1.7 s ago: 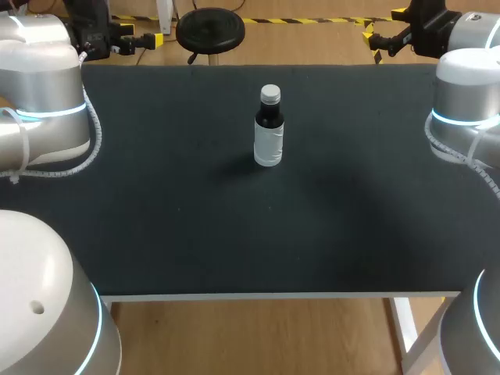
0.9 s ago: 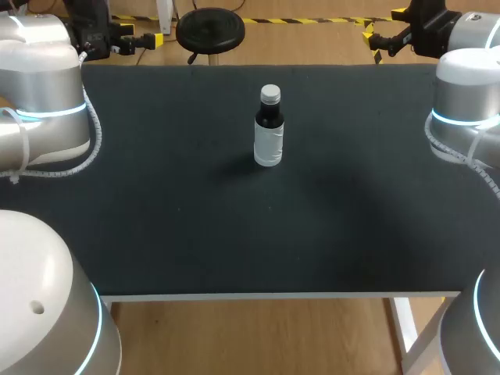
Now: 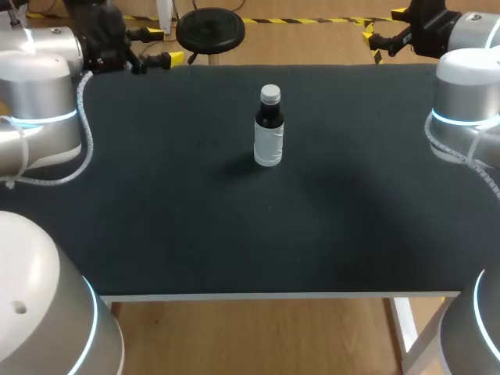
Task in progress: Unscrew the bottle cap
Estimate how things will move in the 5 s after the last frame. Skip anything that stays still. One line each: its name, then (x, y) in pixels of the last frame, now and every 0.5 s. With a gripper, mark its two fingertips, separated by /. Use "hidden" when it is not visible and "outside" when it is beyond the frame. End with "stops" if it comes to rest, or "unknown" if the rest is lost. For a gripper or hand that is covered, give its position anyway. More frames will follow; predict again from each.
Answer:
robot's left gripper: (166, 34)/(182, 53) (187, 42)/(195, 65) (210, 52)/(215, 75) (232, 62)/(233, 86) (245, 74)/(243, 97) (251, 79)/(247, 103) (261, 87)/(257, 110) (270, 89)/(264, 112) (281, 89)/(273, 112) (285, 91)/(276, 113) (284, 92)/(276, 113)

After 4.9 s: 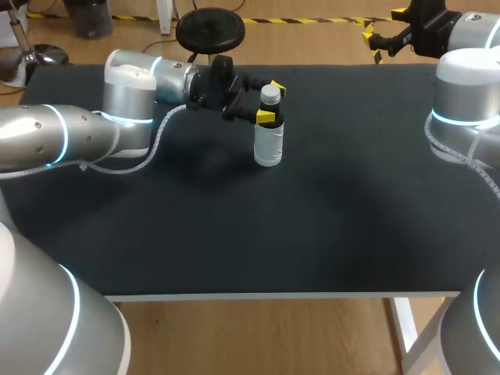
dark bottle with white label: (269, 134) (267, 130) (265, 126) (258, 123) stops
white bottle cap: (270, 94) (269, 89) (267, 85) (258, 83) stops
robot's left gripper: (285, 91)/(276, 114) (283, 96)/(278, 107) (280, 93)/(276, 104) (268, 89)/(266, 100) stops
robot's right gripper: (363, 35)/(388, 15) (363, 35)/(388, 15) (363, 35)/(388, 15) (363, 35)/(388, 15) (363, 35)/(388, 15) (363, 35)/(388, 15) (363, 35)/(388, 15) (355, 36)/(380, 16) (327, 50)/(349, 30) (302, 61)/(325, 40) (276, 82)/(301, 60)

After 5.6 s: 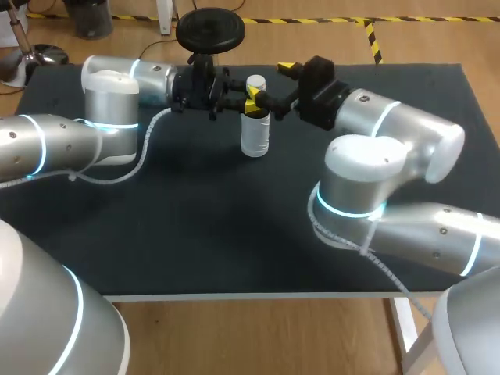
white bottle cap: (255, 84) (255, 84) (255, 84) (255, 84) (254, 85) (251, 85) (251, 85) (256, 83) (259, 84) (259, 85) (277, 121)
robot's right gripper: (248, 88)/(274, 68) (237, 92)/(264, 74) (235, 90)/(262, 74) (233, 89)/(260, 73) (237, 86)/(256, 75) (242, 82)/(253, 75) (241, 83)/(251, 75) (248, 81)/(254, 72) (255, 83)/(256, 74) (257, 85)/(253, 75) (256, 83)/(252, 79)

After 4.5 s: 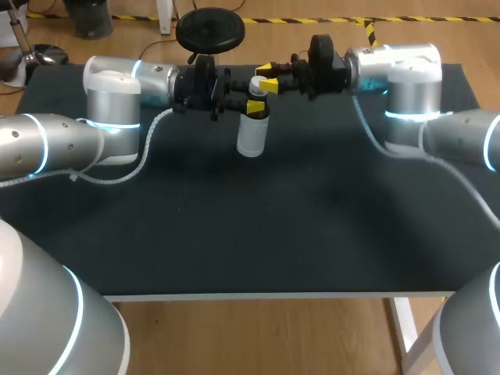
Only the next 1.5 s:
white bottle cap: (259, 85) (277, 121) (296, 158) (315, 194)
robot's right gripper: (257, 85)/(253, 75) (256, 83)/(252, 79) (253, 76)/(253, 76) (270, 64)/(270, 64)

